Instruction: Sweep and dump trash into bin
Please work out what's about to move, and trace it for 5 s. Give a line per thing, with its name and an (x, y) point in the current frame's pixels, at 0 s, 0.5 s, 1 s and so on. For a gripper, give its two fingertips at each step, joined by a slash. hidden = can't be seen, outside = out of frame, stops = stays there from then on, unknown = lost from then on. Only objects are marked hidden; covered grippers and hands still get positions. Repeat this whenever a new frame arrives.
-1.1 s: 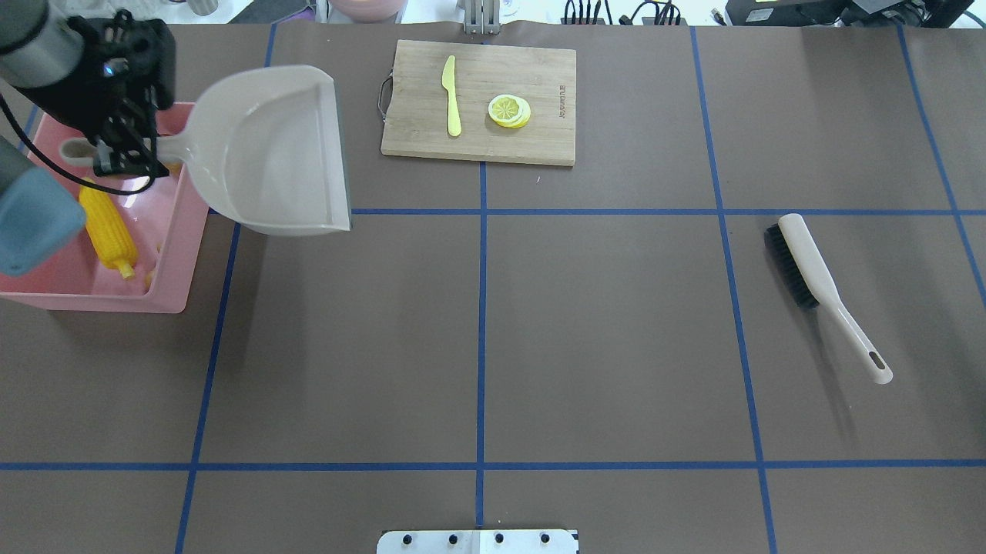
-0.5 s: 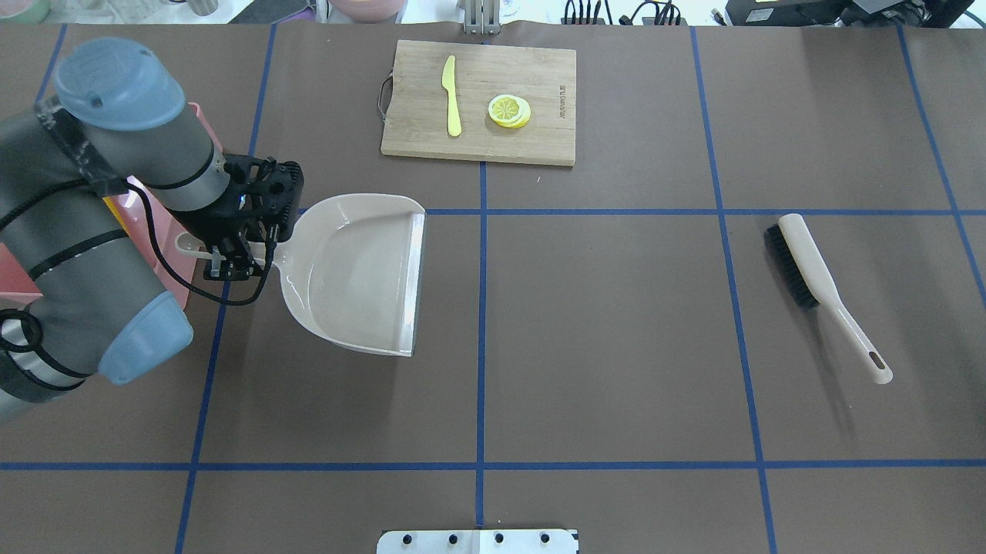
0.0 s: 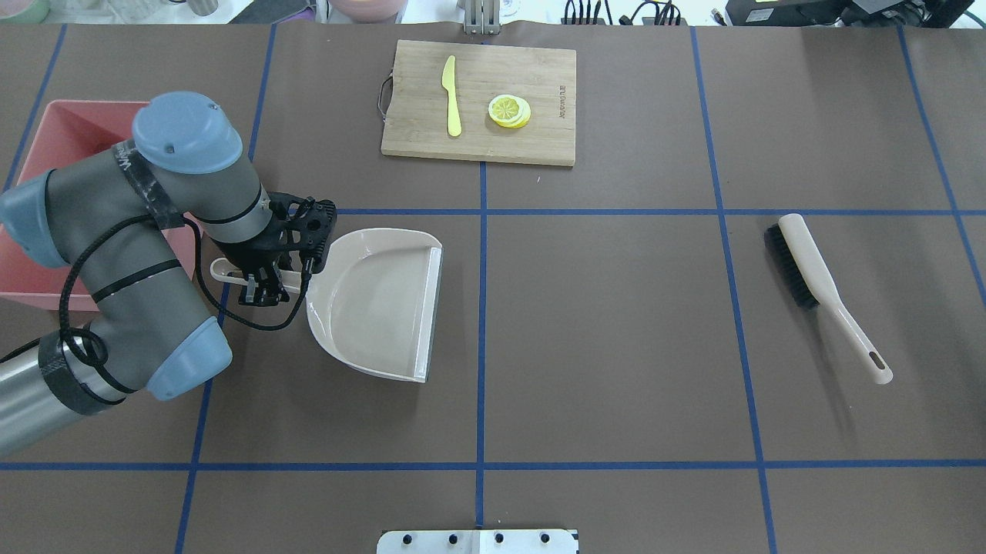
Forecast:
robot's left gripper: (292, 284)/(287, 303) (297, 282)/(293, 300) (300, 281)/(296, 300) (301, 278)/(298, 297) (302, 257)/(293, 303) (282, 213)/(282, 268) (200, 117)/(229, 168) (58, 52)/(123, 81) outside outside outside

